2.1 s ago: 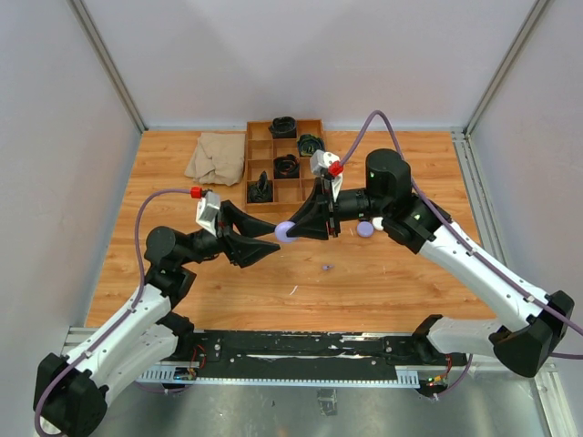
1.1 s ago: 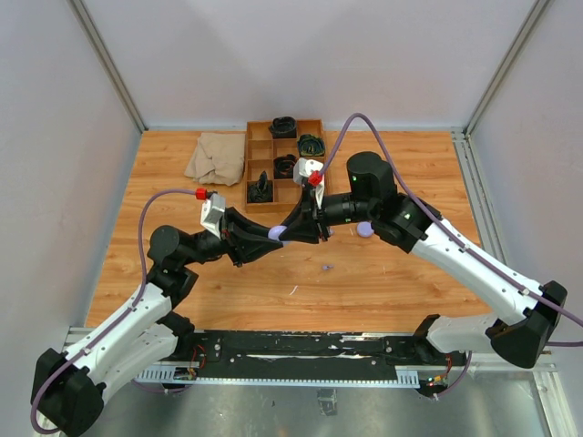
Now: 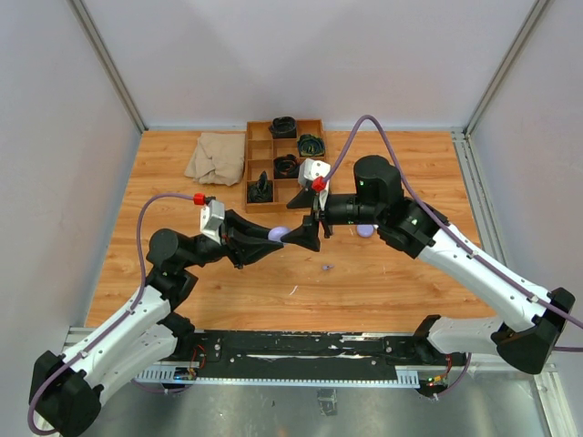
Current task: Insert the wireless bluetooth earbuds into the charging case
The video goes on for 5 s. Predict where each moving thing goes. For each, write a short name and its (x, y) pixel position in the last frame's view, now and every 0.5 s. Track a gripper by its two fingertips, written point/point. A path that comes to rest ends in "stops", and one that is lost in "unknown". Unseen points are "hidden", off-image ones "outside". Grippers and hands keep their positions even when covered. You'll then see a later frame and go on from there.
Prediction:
purple charging case: (279, 236) (281, 237) (281, 235) (278, 228) (275, 221) (272, 218) (270, 216) stops
robot's left gripper: (282, 237)/(283, 244) (283, 238)/(284, 245) (284, 241)/(285, 248) (279, 232)/(282, 239) (274, 222)/(277, 229) (272, 223)/(275, 230) (267, 218)/(270, 225) stops
robot's right gripper: (281, 237)/(286, 207) (283, 234)/(290, 204) (286, 228)/(295, 197) (299, 222)/(314, 194) (317, 225)/(337, 206) (320, 247)/(340, 231) (316, 273)/(334, 259) (314, 278)/(332, 264) (311, 286)/(328, 270) (317, 272)/(328, 262) (317, 270)/(326, 263)

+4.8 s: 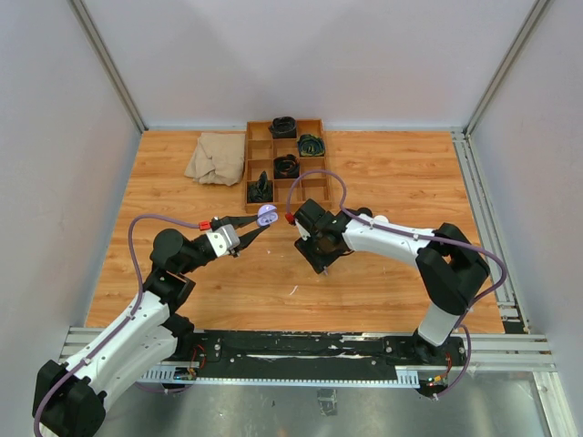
purple earbud: (325, 269) (325, 271) (324, 272) hidden hidden (289, 199) (269, 208) (264, 209) stops
robot's right gripper: (317, 270)/(327, 261) (318, 273)/(326, 267) (319, 271)/(323, 268) (315, 254)/(319, 251) (306, 224)/(310, 221) (287, 201)/(292, 197) (270, 205)/(273, 201) (265, 206)/(268, 202) (261, 209)/(265, 205) (259, 213)/(267, 205) (269, 218)/(287, 199)

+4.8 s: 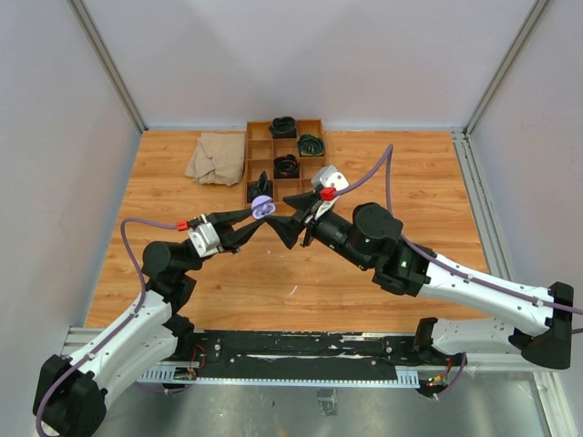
robot's right gripper: (265, 216)/(282, 199) (281, 223)/(300, 203) (267, 212)/(285, 197) (293, 198)/(312, 185) (322, 210)/(340, 201) (324, 225)/(340, 219) (323, 233)/(339, 228) (325, 234)/(341, 229) (328, 234)/(343, 229) (327, 231)/(337, 229) (326, 232)/(333, 230)

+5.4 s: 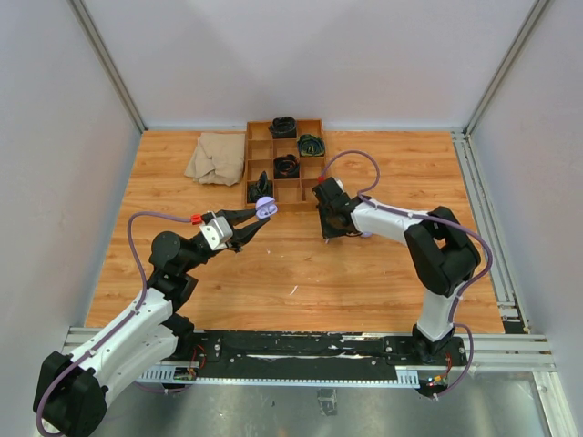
purple charging case: (266, 208) (268, 208) (270, 208) (271, 210) (271, 211) (271, 211) (272, 211) (272, 211) (273, 212) (278, 220) (282, 226)
purple earbud: (264, 211) (266, 212) (268, 213) (268, 214) hidden hidden hidden hidden (270, 216) (275, 224) (279, 230)
purple earbud: (327, 239) (321, 221) (315, 203) (290, 202) hidden hidden hidden hidden (277, 215) (282, 223) (286, 229)
robot's left gripper: (265, 209)/(269, 216) (266, 210)/(270, 217) (269, 211)/(273, 218) (271, 213)/(274, 220) (271, 213)/(275, 220) (272, 214)/(275, 221) (272, 214)/(275, 221) (272, 214)/(275, 221) (273, 215)/(276, 222) (277, 223)/(280, 230) (283, 231)/(284, 238)
robot's right gripper: (327, 235)/(331, 234) (328, 216)/(332, 215) (315, 201)/(319, 198) (287, 201)/(291, 196) (267, 207)/(272, 201) (265, 210)/(269, 205) (266, 211)/(270, 206) (265, 218)/(271, 210) (277, 227)/(291, 203) (290, 234)/(307, 197) (280, 250)/(286, 211)

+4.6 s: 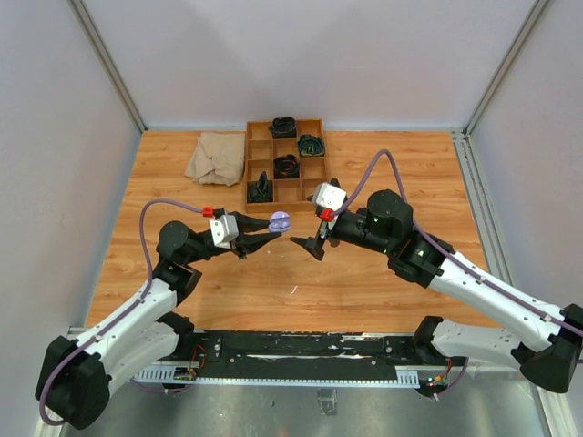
purple charging case: (280, 222) (283, 227) (285, 224) (291, 216) (304, 226) (325, 230) (340, 233) stops
robot's left gripper: (279, 224)/(281, 232) (283, 231)/(284, 238) (285, 224)/(287, 231) (290, 217)/(292, 222) (303, 236)/(306, 237) (328, 245)/(332, 245) (335, 235)/(345, 234) (308, 233)/(329, 233) (243, 214)/(270, 208) (194, 203)/(227, 199) (166, 215)/(200, 211)
robot's right gripper: (290, 237)/(305, 199) (279, 253)/(284, 214) (283, 255)/(287, 216) (300, 243)/(315, 207) (338, 236)/(369, 215) (352, 238)/(386, 222) (355, 239)/(389, 224) (359, 240)/(393, 226) (372, 240)/(408, 229) (386, 237)/(424, 229) (388, 236)/(427, 229)

